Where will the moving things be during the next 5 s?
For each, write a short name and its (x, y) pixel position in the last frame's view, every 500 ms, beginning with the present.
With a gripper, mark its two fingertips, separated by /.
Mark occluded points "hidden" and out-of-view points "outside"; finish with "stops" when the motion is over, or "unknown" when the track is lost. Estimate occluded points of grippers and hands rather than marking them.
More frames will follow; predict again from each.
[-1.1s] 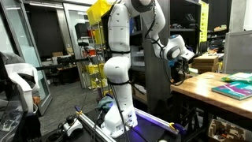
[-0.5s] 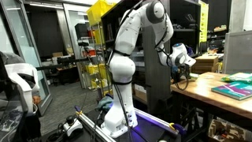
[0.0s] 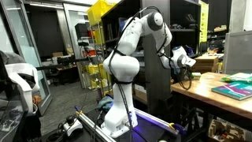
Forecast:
gripper: (193, 77)/(192, 75) (198, 78)/(197, 75) (196, 77)/(196, 75) (197, 78)/(196, 73) (197, 78)/(195, 73) (197, 78)/(195, 73) (197, 78)/(195, 73) (195, 76)/(193, 70) (198, 74)/(196, 67) (202, 71)/(200, 64) (201, 71)/(200, 64)

